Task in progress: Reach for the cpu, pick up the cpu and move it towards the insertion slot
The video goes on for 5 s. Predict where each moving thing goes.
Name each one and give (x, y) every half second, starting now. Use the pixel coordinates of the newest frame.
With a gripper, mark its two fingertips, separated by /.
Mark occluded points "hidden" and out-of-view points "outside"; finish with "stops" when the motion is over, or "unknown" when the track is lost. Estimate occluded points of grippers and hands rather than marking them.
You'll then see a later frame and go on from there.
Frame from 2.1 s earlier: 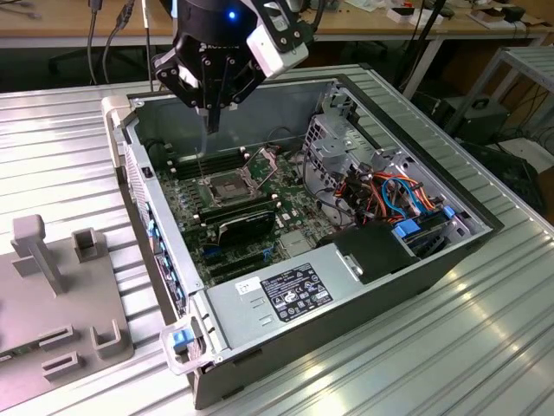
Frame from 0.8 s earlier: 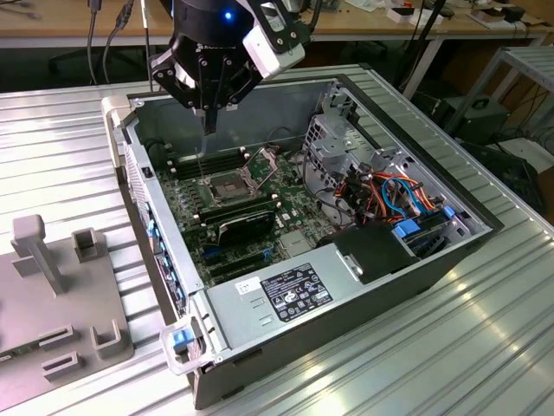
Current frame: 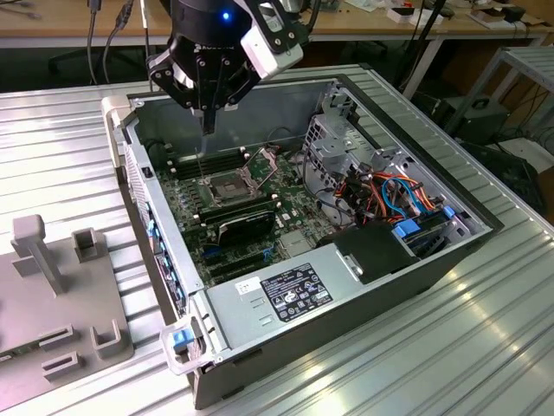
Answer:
gripper: (207, 139)/(207, 140) (205, 140)/(205, 140) (203, 141)/(202, 141) (201, 141)/(201, 141) (200, 142)/(200, 142) (199, 142)/(198, 142) (198, 143)/(198, 143) (197, 143)/(197, 143) stops

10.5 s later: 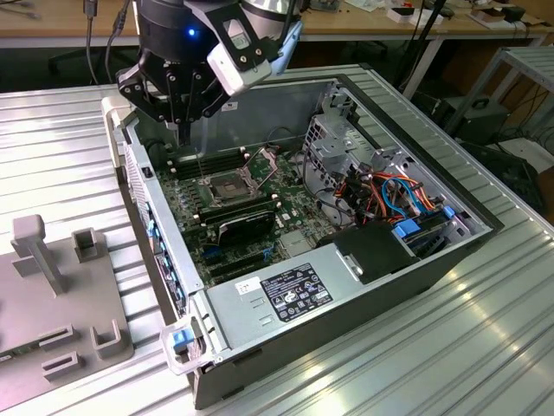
gripper: (184, 152)/(183, 152) (183, 153)/(182, 153) (181, 154)/(181, 154) (179, 155)/(179, 155) (177, 155)/(177, 155) (176, 156)/(175, 156) (174, 157)/(174, 157) (173, 158)/(172, 158) (171, 159)/(171, 159) (169, 159)/(169, 160) (165, 161)/(165, 161)

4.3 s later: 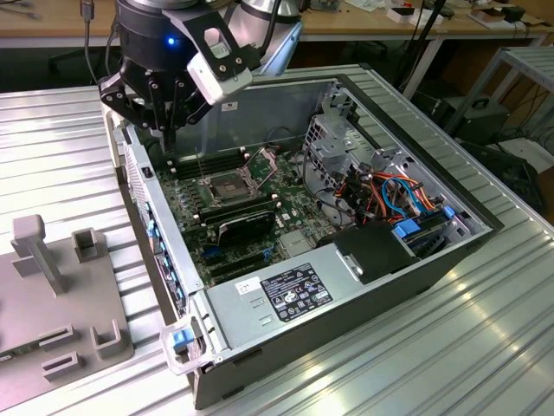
gripper: (170, 159)/(170, 159) (168, 160)/(167, 160) (158, 162)/(157, 162) (141, 166)/(140, 166) (127, 168)/(126, 169) (120, 170)/(120, 170) (114, 171)/(113, 171) (104, 173)/(104, 173) (97, 175)/(96, 175) (93, 175)/(92, 176) (86, 177)/(86, 177)

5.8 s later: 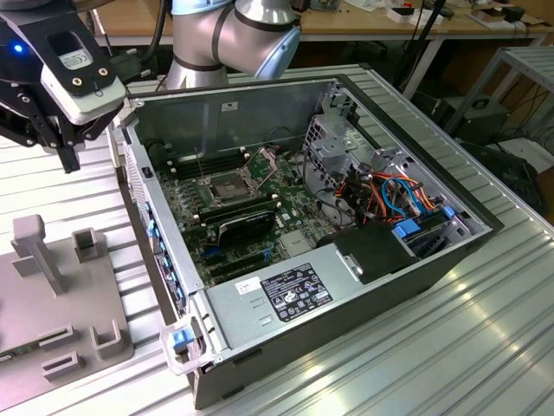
gripper: (76, 179)/(75, 179) (65, 182)/(65, 182) (47, 190)/(47, 190) (32, 196)/(31, 196) (11, 206)/(10, 206) outside outside outside outside stops

